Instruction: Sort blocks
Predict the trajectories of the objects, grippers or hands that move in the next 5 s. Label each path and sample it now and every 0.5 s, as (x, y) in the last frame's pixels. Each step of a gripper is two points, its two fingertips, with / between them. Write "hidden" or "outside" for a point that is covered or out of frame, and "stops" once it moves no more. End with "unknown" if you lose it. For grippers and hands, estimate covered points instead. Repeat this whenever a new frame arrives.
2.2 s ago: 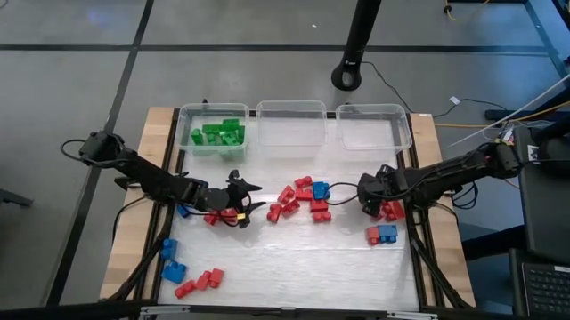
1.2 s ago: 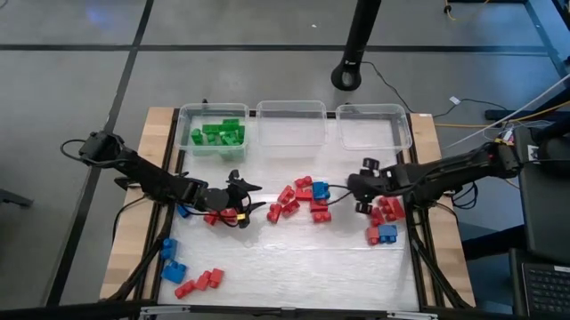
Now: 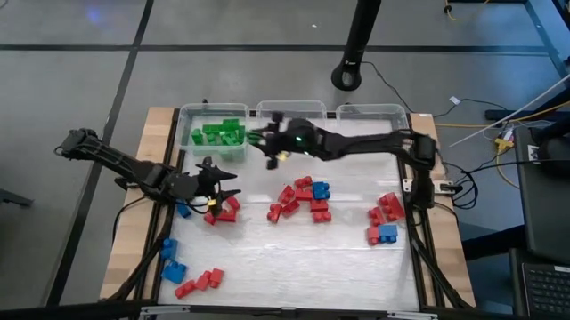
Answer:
green block: (255, 138) (232, 124) stops
red block: (322, 216) (322, 216) (322, 216) (322, 216) (322, 216) hidden hidden hidden hidden hidden (289, 143)
robot's left gripper: (237, 177)/(241, 189) (236, 177)/(240, 189) (236, 177)/(239, 190) (241, 182)/(244, 195) (249, 191)/(253, 203) stops
robot's right gripper: (251, 140)/(252, 129) (230, 123)/(233, 109) (251, 149)/(247, 128) (303, 197)/(293, 178) (330, 220)/(323, 201) (324, 228)/(319, 209) (323, 228)/(319, 209) (321, 228)/(318, 209) (319, 221)/(318, 214) (310, 213)/(307, 205) (289, 146)/(288, 137)

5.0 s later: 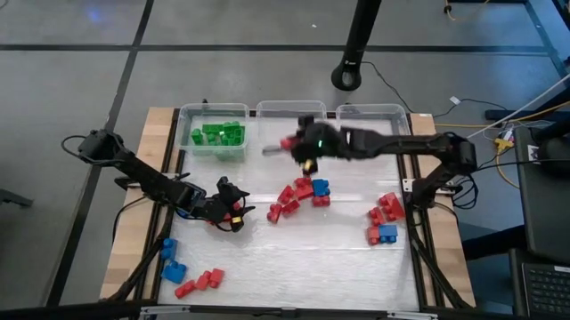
red block: (289, 143) (293, 124) (297, 128) stops
red block: (290, 208) (290, 208) (290, 208) (290, 208) (290, 208) hidden hidden (295, 187) (294, 126) (296, 127) (297, 142)
robot's right gripper: (289, 146)/(288, 137) (289, 130)/(289, 117) (300, 148)/(296, 127) (297, 197)/(287, 178) (301, 220)/(290, 203) (301, 217)/(294, 206) (299, 212)/(299, 211) (300, 184)/(300, 183) (298, 128)/(298, 124) (301, 126)/(301, 116) (299, 169)/(294, 151)

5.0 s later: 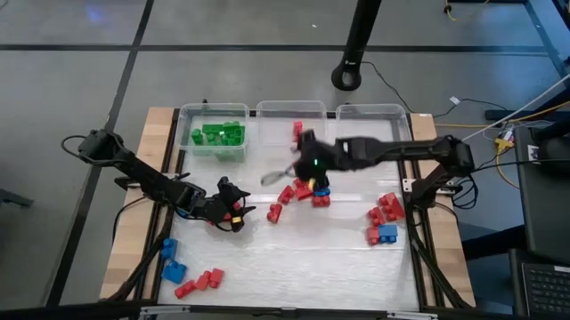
red block: (297, 142) (297, 142) (297, 142) (297, 142) (297, 142) (297, 142) (297, 142) (293, 142) (283, 142) stops
red block: (304, 191) (304, 191) (304, 192) (303, 190) (302, 187) (299, 167) (297, 131) (302, 126) (307, 143) (309, 148) (309, 148)
robot's right gripper: (299, 169)/(294, 151) (306, 196)/(301, 180) (303, 200)/(299, 189) (301, 193)/(299, 187) (301, 187)/(301, 187) (296, 170)/(296, 170) (298, 120)/(298, 120) (299, 121)/(299, 112) (310, 174)/(305, 158) (331, 207)/(325, 193) (329, 209)/(325, 196)

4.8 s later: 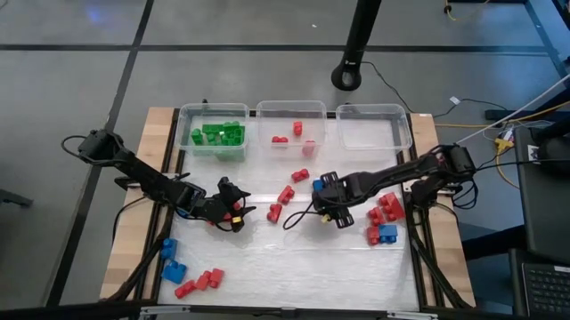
red block: (297, 128) (297, 128) (297, 128) (297, 128) (297, 128) (297, 128) (297, 128) hidden hidden (298, 141) (298, 141)
red block: hidden hidden hidden hidden hidden hidden (291, 176) (291, 133) stops
robot's right gripper: (330, 210)/(326, 196) (329, 213)/(325, 199) (324, 211)/(321, 199) (319, 212)/(318, 199) (312, 213)/(313, 198) (311, 207)/(311, 200) (298, 187)/(297, 179) (291, 134)/(291, 124) (296, 123)/(298, 109) (296, 153)/(293, 133) (293, 201)/(283, 185)

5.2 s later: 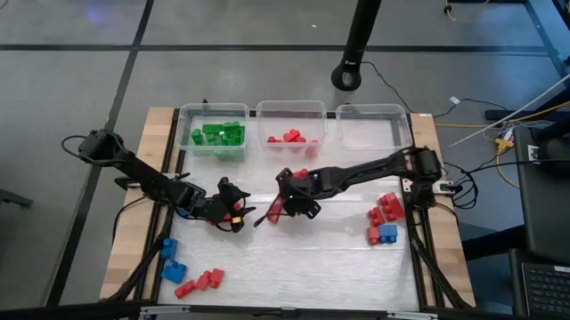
red block: hidden hidden hidden hidden (288, 153) (289, 140) (291, 125) (284, 146) stops
robot's right gripper: (293, 203)/(281, 188) (291, 202)/(280, 188) (287, 199)/(282, 192) (291, 197)/(286, 189) (291, 167)/(287, 158) (296, 123)/(296, 112) (298, 120)/(300, 103) (297, 151)/(295, 131) (298, 185)/(292, 167) (301, 184)/(296, 167) (302, 188)/(297, 177)

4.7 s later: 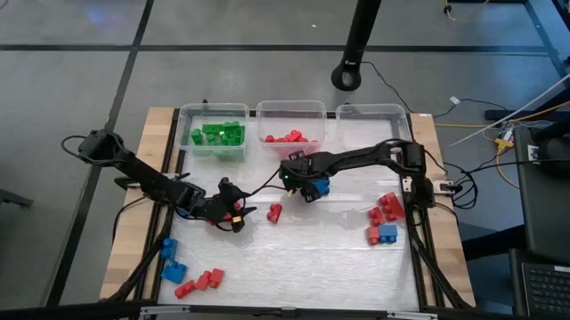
red block: (274, 212) (274, 212) (274, 212) (274, 212) (274, 212) (274, 212) (274, 212) (271, 211) (267, 210) (263, 213) (259, 211)
robot's right gripper: (302, 187)/(296, 171) (300, 185)/(298, 179) (299, 182)/(296, 175) (291, 131)/(292, 122) (294, 121)/(296, 110) (290, 155)/(288, 135) (284, 210)/(273, 196) (279, 212)/(270, 201) (272, 210)/(266, 203) (265, 215)/(259, 208) (261, 211)/(256, 205)

